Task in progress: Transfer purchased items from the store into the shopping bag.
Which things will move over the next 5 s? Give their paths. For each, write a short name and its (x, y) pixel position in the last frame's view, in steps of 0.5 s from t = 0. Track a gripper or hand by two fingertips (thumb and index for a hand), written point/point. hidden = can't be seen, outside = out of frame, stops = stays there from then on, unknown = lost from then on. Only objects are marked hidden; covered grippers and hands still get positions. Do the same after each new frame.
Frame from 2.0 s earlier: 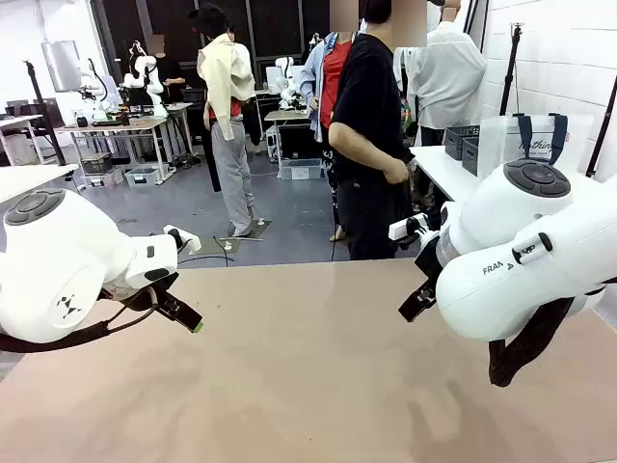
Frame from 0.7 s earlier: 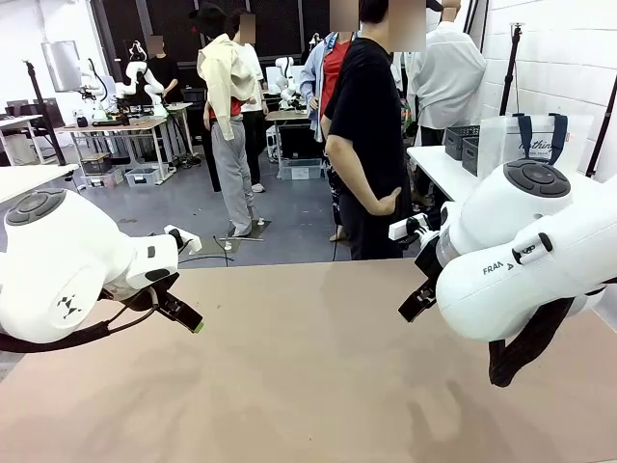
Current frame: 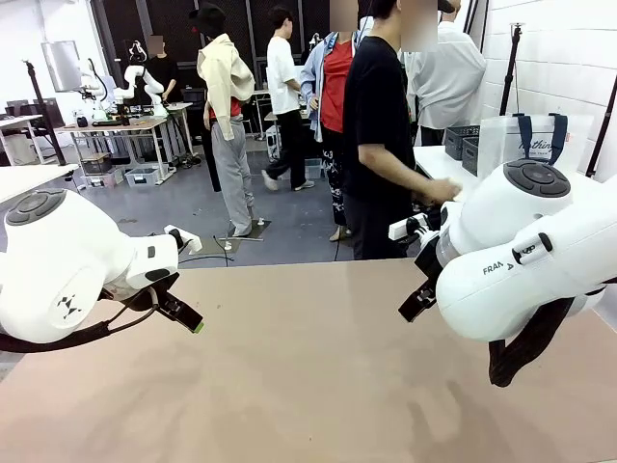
translucent shopping bag with navy handles: (533, 156) (531, 157) (514, 156) (459, 164) (373, 189) (341, 221) (322, 255) (310, 278) stops
hand on the left: (453, 183)/(461, 191) (481, 159)/(488, 167) (466, 158)/(471, 168) (408, 163)/(413, 174) (328, 175)/(333, 188) (308, 199)/(311, 213) (304, 225)/(303, 242) outside outside outside outside
hand on the right: outside (510, 134)/(517, 142) (561, 152)/(568, 160) (515, 165)/(518, 177) (425, 200)/(429, 216) (395, 227)/(396, 251) (380, 253)/(378, 286) (390, 244)/(390, 271) (412, 220)/(422, 236) outside outside

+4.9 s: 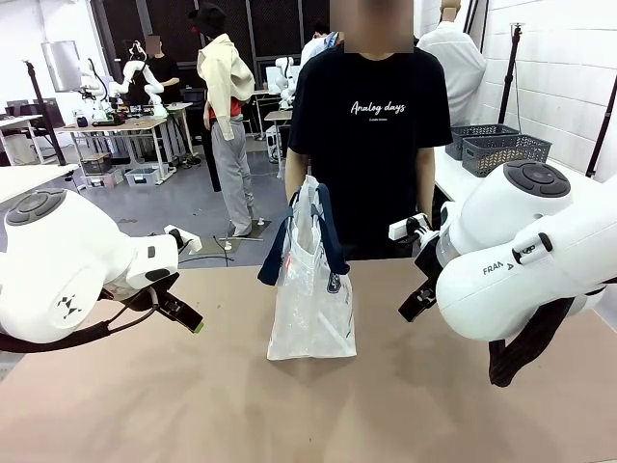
dark gray plastic basket: (505, 155) (505, 155) hidden hidden (505, 155) (506, 155) (507, 155) (510, 145) (517, 137) (523, 143) (523, 174)
hand on the left: outside outside (383, 258)/(376, 270) (423, 212)/(417, 227) (463, 166)/(458, 183) (476, 160)/(475, 175) (489, 155)/(492, 166) (498, 145)/(505, 153) (501, 136)/(510, 142) (499, 138)/(510, 145) (477, 155)/(489, 169)
hand on the right: outside outside outside outside (467, 138)/(469, 149) outside outside (473, 126)/(481, 134) (473, 125)/(482, 134) (476, 128)/(484, 137) (472, 145)/(474, 157)
robot's left gripper: (198, 330)/(168, 311) (199, 330)/(169, 311) (215, 307)/(182, 294) (246, 241)/(211, 235) (270, 222)/(236, 217) (282, 210)/(246, 211) (296, 205)/(259, 211) (303, 209)/(265, 218) (304, 212)/(266, 221) (299, 214)/(261, 222) (299, 223)/(260, 231)
robot's right gripper: (438, 296)/(406, 319) (437, 295)/(405, 318) (420, 265)/(388, 288) (397, 196)/(361, 212) (382, 176)/(347, 189) (373, 178)/(338, 190) (355, 185)/(316, 194) (352, 191)/(312, 197) (347, 185)/(307, 189) (341, 191)/(301, 196) (344, 208)/(304, 212)

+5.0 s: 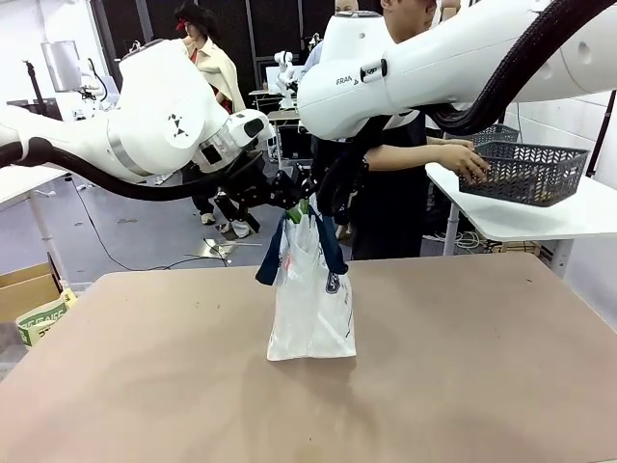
dark gray plastic basket: (523, 174) (500, 210) (487, 242) (485, 268) (492, 287) (496, 300) stops
brown spiral notebook: hidden (487, 212) (472, 240) (467, 262) (472, 280) (476, 293) (477, 295) (484, 292) (474, 265) (449, 224) (417, 195)
black and blue stapler: hidden hidden (496, 274) (498, 290) (504, 314) (509, 330) (511, 333) (511, 333) (511, 332) (511, 331) (502, 306)
yellow utility knife: hidden (499, 238) (483, 276) (478, 308) (483, 334) (488, 352) stops
yellow pencils: hidden hidden (488, 251) (494, 262) (502, 279) (506, 291) (506, 293) (506, 293) hidden hidden hidden
hand on the left: (477, 155)/(489, 169) (442, 183)/(448, 198) (426, 200)/(430, 222) (423, 214)/(424, 239) (424, 226)/(424, 255) (429, 232)/(426, 256) (457, 253)/(441, 273) (471, 274)/(456, 292) outside outside outside
hand on the right: (472, 145)/(474, 157) (456, 174)/(466, 186) (448, 195)/(462, 208) (448, 212)/(466, 226) (452, 224)/(472, 240) (451, 231)/(472, 249) (458, 226)/(475, 236) (466, 233)/(478, 236) (472, 258)/(484, 266) (482, 289)/(496, 305) (479, 283)/(494, 296)
robot's left gripper: (299, 223)/(260, 231) (297, 232)/(259, 238) (293, 234)/(268, 238) (283, 236)/(277, 237) (265, 234)/(265, 234) (254, 237)/(253, 237) (250, 253)/(250, 253) stops
robot's right gripper: (344, 208)/(304, 212) (344, 214)/(304, 220) (335, 214)/(311, 219) (327, 219)/(324, 219) (357, 226)/(356, 226) (367, 222)/(366, 222) (364, 213)/(364, 213) (376, 231)/(375, 231) stops

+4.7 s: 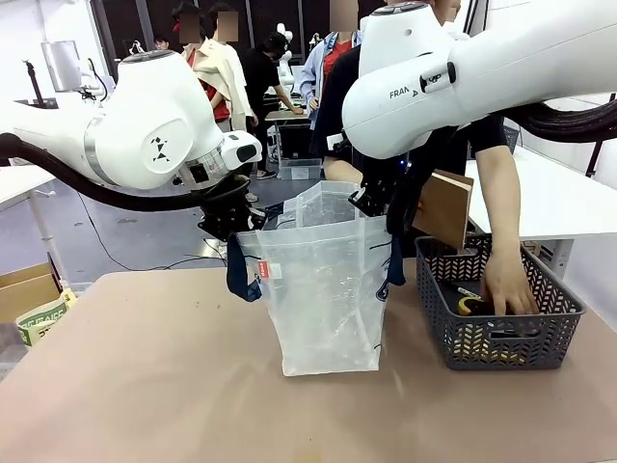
brown spiral notebook: (440, 207) (403, 186) (366, 165) (329, 144) (327, 171) (326, 208) (319, 268) (316, 304) stops
black and blue stapler: (511, 331) (497, 290) (483, 249) (469, 207) (420, 188) hidden hidden (322, 175) (314, 247) (331, 341) (331, 341)
hand on the left: outside outside outside (309, 133)/(302, 157) (302, 154)/(280, 170) (304, 198)/(290, 221) (306, 206)/(291, 228) (305, 143)/(298, 164) (335, 150)/(332, 161) (384, 189)/(384, 201) (482, 301)/(469, 315)
hand on the right: (486, 302)/(501, 321) (475, 270)/(489, 279) (463, 239)/(478, 236) (452, 207)/(466, 194) (427, 180)/(421, 200) outside outside (325, 154)/(328, 191) (305, 197)/(325, 229) outside (490, 303)/(500, 322)

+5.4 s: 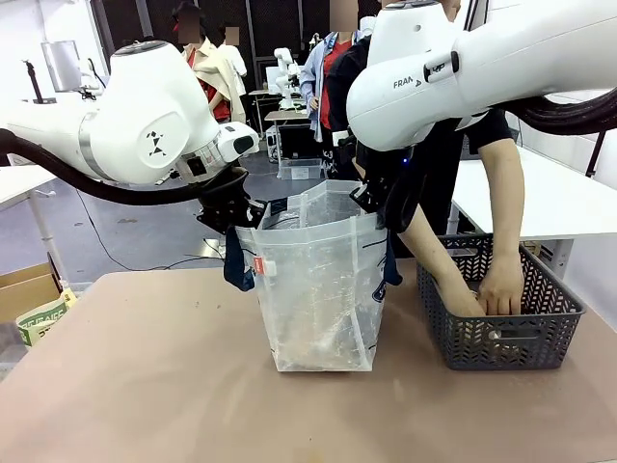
yellow tape measure: hidden (460, 298) (463, 286) (418, 248) (373, 211) (328, 174) (302, 330) (297, 326) stops
yellow utility knife: (490, 353) (494, 348) (509, 305) (441, 272) (373, 240) (305, 207) (308, 349) stops
red-handled screwdriver: hidden (506, 302) hidden hidden hidden (506, 302) (506, 302) (506, 302) (506, 302) (500, 303) (489, 305)
hand on the left: (485, 319)/(477, 340) (503, 328)/(497, 345) (517, 294)/(503, 313) (449, 255)/(435, 279) (381, 215)/(367, 245) (313, 176)/(299, 211) (321, 200)/(298, 223) (331, 132)/(326, 150) (446, 263)/(433, 282) (467, 293)/(453, 313) (465, 300)/(455, 317)
hand on the right: (481, 305)/(493, 319) (472, 281)/(487, 292) (475, 276)/(493, 284) (428, 238)/(437, 255) (380, 201)/(381, 226) (333, 163)/(326, 197) (327, 181)/(316, 210) outside (487, 286)/(520, 304) (480, 290)/(512, 305) (473, 294)/(500, 302)

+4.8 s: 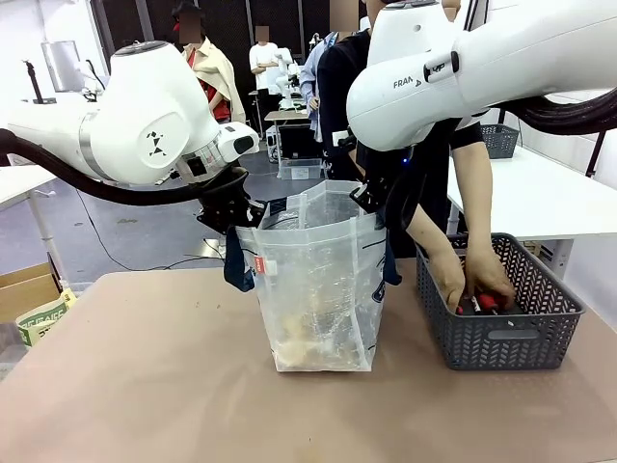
red-handled screwdriver: (490, 304) (489, 308) (489, 307) (489, 300) (479, 259) hidden hidden (333, 166) (337, 239) (341, 311) (343, 355)
red and gray screwdriver: (459, 313) (464, 314) hidden hidden (462, 274) hidden (320, 150) (310, 215) (308, 271) (306, 328) (305, 362)
black and white marker: (475, 303) (475, 303) hidden hidden hidden hidden (315, 167) hidden hidden hidden hidden
yellow pencils: hidden hidden hidden (500, 292) (501, 256) hidden (347, 159) (333, 171) hidden hidden hidden
hand on the left: (463, 298)/(453, 316) (469, 302)/(459, 317) (469, 306)/(460, 322) (471, 304)/(463, 320) (467, 267)/(464, 284) outside (327, 143)/(319, 166) (320, 210)/(302, 225) outside outside outside
hand on the right: (471, 293)/(503, 305) (474, 294)/(496, 299) (482, 295)/(503, 302) (489, 290)/(509, 297) (478, 252)/(497, 256) outside (344, 155)/(347, 166) (328, 160)/(333, 188) outside outside (450, 229)/(457, 234)

